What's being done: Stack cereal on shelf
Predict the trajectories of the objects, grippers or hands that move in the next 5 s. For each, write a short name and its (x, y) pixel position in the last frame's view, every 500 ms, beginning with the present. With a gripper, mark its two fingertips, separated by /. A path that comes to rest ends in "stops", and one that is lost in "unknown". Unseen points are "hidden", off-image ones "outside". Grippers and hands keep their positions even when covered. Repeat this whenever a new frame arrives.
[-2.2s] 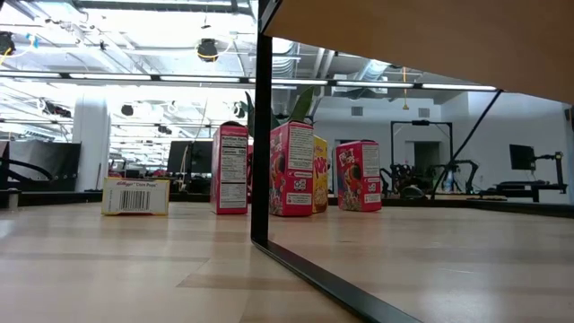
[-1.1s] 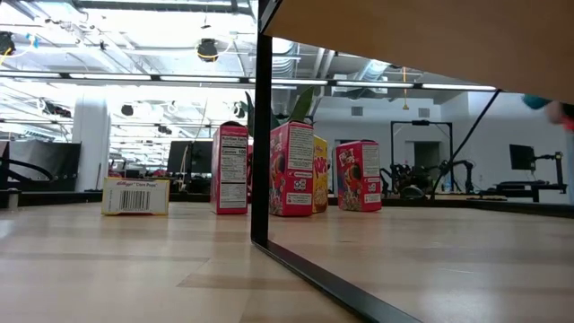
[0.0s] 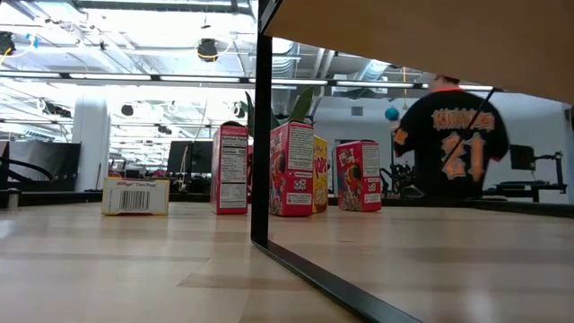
robot's right gripper: outside outside outside outside outside outside outside outside outside (432, 24)/(356, 33) (426, 20)/(356, 29)

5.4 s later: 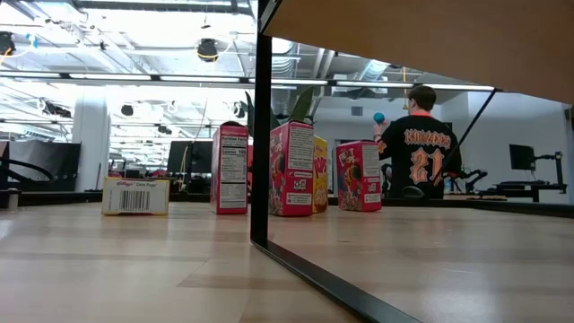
robot's right gripper: (413, 22)/(366, 28) (428, 15)/(388, 18) outside outside outside outside outside outside outside outside outside

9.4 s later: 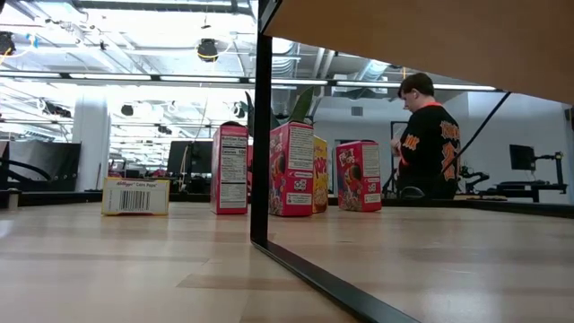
red Froot Loops cereal box: (230, 170) (230, 170) (230, 170) (230, 170) (230, 170) (227, 170) (225, 170) (226, 170) (230, 158) (225, 141) (213, 126)
robot's left gripper: outside (238, 15)/outside (243, 89)/(218, 84) (249, 127)/(220, 134) (245, 132)/(209, 138) (240, 152)/(207, 155) (238, 152)/(215, 154) (235, 152)/(223, 154) (234, 147)/(226, 148) (239, 120)/(235, 116) (224, 110)/(219, 105)

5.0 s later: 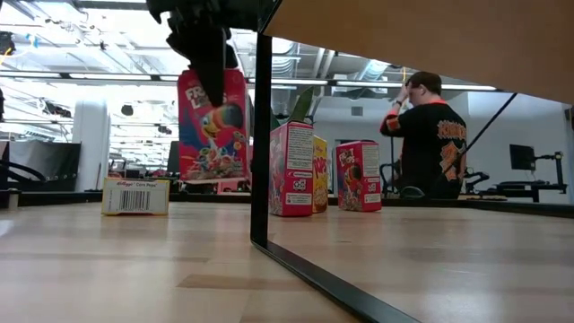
red Froot Loops cereal box: (213, 126) (209, 152) (207, 162) stops
robot's left gripper: (224, 110)/(219, 105) (214, 138)/(211, 136) (216, 148)/(209, 143) (194, 149)/(180, 142) (183, 137)/(166, 136) (188, 99)/(183, 95) (193, 97)/(188, 91) (188, 99)/(184, 93) (189, 99)/(186, 95) stops
robot's right gripper: outside outside outside (305, 69)/(292, 74) (335, 53)/(324, 65) (338, 74)/(332, 83) (320, 120)/(306, 117) (315, 149)/(299, 144) (315, 145)/(298, 141) (307, 124)/(292, 120) (316, 132)/(297, 128)

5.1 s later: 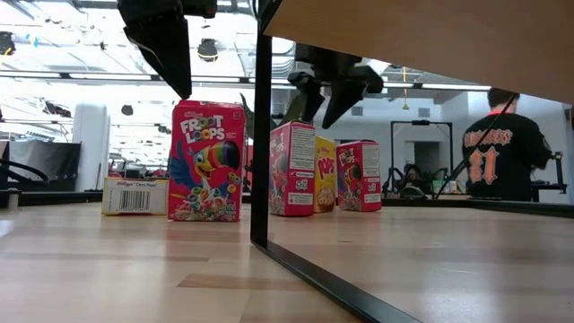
robot's right gripper: (321, 138)/(301, 134) (327, 156)/(306, 152) (329, 150)/(309, 147) (318, 128)/(300, 124) (319, 138)/(300, 133) (319, 150)/(300, 146) (324, 151)/(304, 148) (325, 150)/(305, 147) (316, 132)/(298, 129) (323, 149)/(303, 145) (320, 152)/(301, 148)

